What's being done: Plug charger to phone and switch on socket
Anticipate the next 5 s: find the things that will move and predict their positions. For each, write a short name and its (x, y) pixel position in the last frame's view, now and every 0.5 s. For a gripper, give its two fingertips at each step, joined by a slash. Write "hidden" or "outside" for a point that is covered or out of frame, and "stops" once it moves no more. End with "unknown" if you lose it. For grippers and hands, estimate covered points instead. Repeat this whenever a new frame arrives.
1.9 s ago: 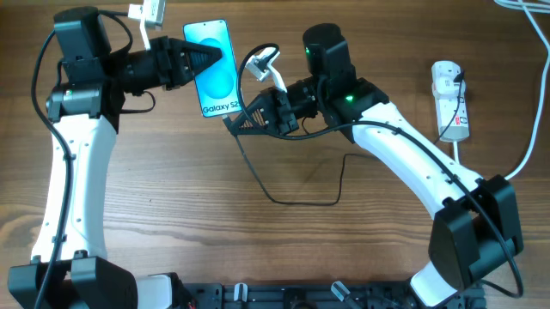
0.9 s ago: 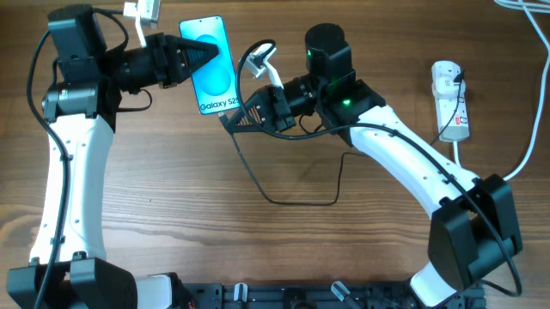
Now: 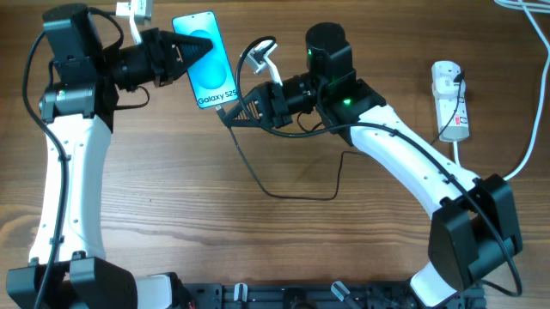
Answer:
blue Galaxy S25 phone: (205, 59) (205, 55) (205, 48) (203, 45) (210, 48) (212, 47) (213, 45) (210, 44) (208, 44) stops
robot's left gripper: (211, 45)/(211, 45) (210, 41)/(210, 40) (208, 33)/(208, 33) (207, 31)/(207, 30) (216, 34)/(216, 33) (216, 33)/(216, 33) (226, 34)/(226, 33) (215, 29)/(215, 28) (209, 28)/(209, 28) stops
robot's right gripper: (225, 122)/(225, 121) (229, 120)/(229, 120) (230, 109)/(230, 109) (231, 111)/(231, 111) (232, 113)/(231, 113) (235, 110)/(235, 110) (236, 111)/(236, 111) (234, 105)/(234, 105) (234, 106)/(234, 106) (234, 106)/(234, 106) (231, 109)/(231, 109)

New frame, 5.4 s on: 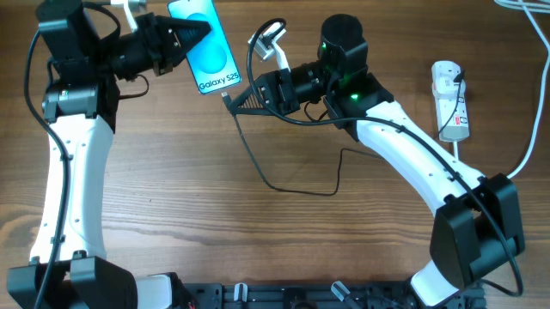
blue Galaxy S25 phone: (205, 44) (207, 45) (208, 47) (207, 48) (196, 45) (183, 62) (180, 69) (180, 70) (181, 70) (189, 67) (198, 65)
black charger cable: (341, 157) (341, 157) (339, 158) (343, 154) (348, 147) (354, 152) (354, 162) (354, 166) (355, 166) (346, 165) (341, 164)
robot's left gripper: (208, 28)/(208, 28) (212, 29)/(212, 28) (213, 35)/(213, 34) (211, 31)/(211, 31) (202, 30)/(202, 30) (184, 55)/(184, 54) (181, 57)/(181, 57) (181, 57)/(181, 57) (182, 58)/(183, 58) (194, 52)/(195, 51) (197, 52)/(197, 52)
robot's right gripper: (230, 110)/(230, 109) (231, 110)/(231, 110) (231, 112)/(231, 112) (225, 110)/(225, 110) (234, 99)/(234, 99) (282, 119)/(282, 118) (299, 136)/(300, 135) (295, 136)/(300, 135) (270, 132)/(270, 132) (236, 131)/(236, 130) (228, 130)/(228, 130)

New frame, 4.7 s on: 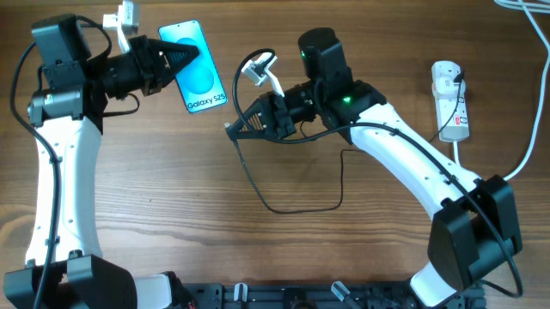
blue Galaxy S25 phone: (192, 66) (203, 64) (209, 61) (204, 51) (200, 45) (200, 42) (200, 42) (200, 44) (203, 45) stops
black charger cable: (342, 165) (341, 163) (339, 160) (336, 156) stops
robot's left gripper: (197, 52)/(197, 52) (197, 52)/(197, 52) (216, 49)/(216, 48) (213, 41)/(214, 40) (205, 24)/(205, 24) (205, 25)/(205, 24) (206, 27)/(206, 27) (206, 29)/(206, 28) (210, 30)/(210, 29) (213, 30)/(213, 30) (217, 30)/(217, 30)
robot's right gripper: (230, 134)/(230, 134) (226, 127)/(226, 126) (226, 124)/(226, 124) (222, 111)/(222, 111) (230, 98)/(230, 97) (219, 108)/(219, 107) (219, 108)/(219, 108) (220, 106)/(220, 106) (221, 108)/(220, 108) (222, 108)/(222, 108) (225, 109)/(225, 109)

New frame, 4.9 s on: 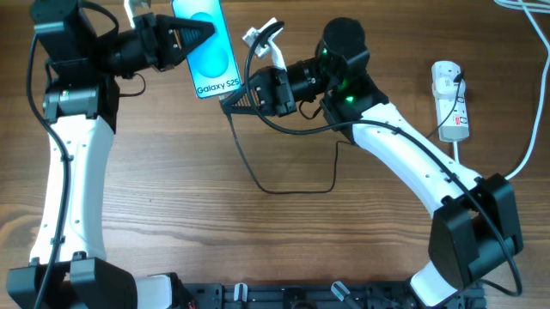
blue Galaxy S25 phone: (206, 45) (209, 44) (207, 43) (211, 52) (211, 53) (214, 51) (224, 67) (153, 61) (115, 65) (117, 68) (119, 69)
black charger cable: (337, 153) (339, 154) (337, 153) (340, 156) (339, 156) (341, 156) (333, 158) (330, 158) (330, 159) (330, 161) (338, 163)
robot's left gripper: (215, 30)/(215, 30) (218, 30)/(218, 30) (217, 28)/(217, 28) (219, 41)/(219, 41) (221, 43)/(221, 43) (226, 43)/(226, 43) (244, 57)/(244, 57) (154, 48)/(155, 48) (119, 54)/(119, 53) (121, 57)/(121, 56) (122, 58)/(122, 57)
robot's right gripper: (223, 109)/(223, 109) (225, 108)/(225, 108) (224, 105)/(224, 105) (227, 112)/(227, 112) (227, 113)/(227, 113) (230, 111)/(230, 111) (223, 85)/(223, 85) (228, 89)/(230, 88) (224, 118)/(237, 116) (219, 142)/(231, 139) (228, 144)/(229, 144)

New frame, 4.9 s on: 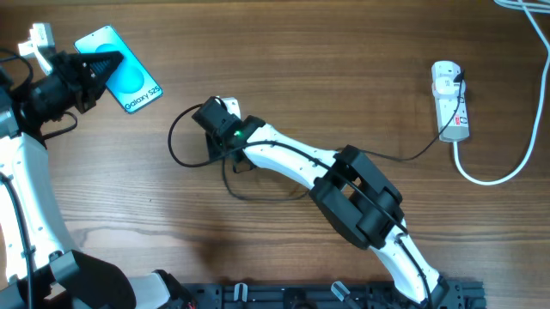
blue Galaxy S25 phone: (119, 69) (119, 69) (119, 69) (121, 70) (132, 75) (157, 72) (156, 66) stops
black charger cable: (330, 161) (370, 170) (370, 173) (363, 173) (333, 160) (323, 159) (321, 157) stops
robot's left gripper: (122, 58)/(122, 57) (122, 58)/(122, 57) (122, 58)/(122, 57) (122, 58)/(122, 58) (137, 63)/(137, 62) (163, 60)/(164, 59) (163, 54)/(163, 54) stops
robot's right gripper: (224, 142)/(225, 142) (275, 124)/(275, 124) (285, 143)/(290, 141) (271, 146)/(272, 146) (214, 143)/(214, 143) (189, 148)/(189, 148) (192, 135)/(192, 135) (184, 139)/(184, 139) (186, 137)/(186, 137) (190, 135)/(190, 135) (186, 133)/(186, 133)

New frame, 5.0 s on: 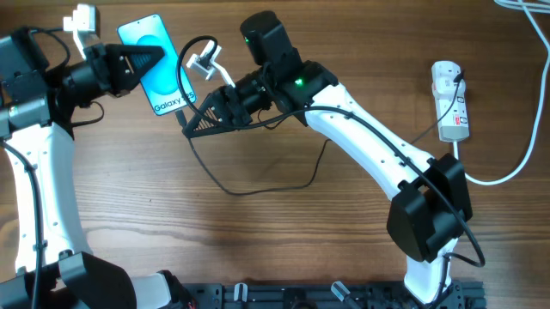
blue Galaxy S25 phone: (156, 64) (163, 60) (178, 78) (205, 111) (222, 127) (234, 133) stops
black charger cable: (321, 154) (323, 154) (325, 158) (328, 165) stops
robot's left gripper: (164, 53)/(164, 53) (172, 49)/(172, 49) (182, 56)/(182, 56) (212, 106)/(213, 106) (221, 124)/(222, 123) (163, 93)/(198, 82) (119, 78)/(169, 77) stops
robot's right gripper: (186, 133)/(186, 133) (192, 127)/(192, 127) (202, 114)/(203, 114) (230, 107)/(246, 103) (253, 103)/(274, 98) (263, 93)/(289, 85) (468, 54)/(469, 54) (537, 73)/(537, 73) (519, 76)/(519, 77) (501, 90)/(501, 90) (475, 97)/(476, 97)

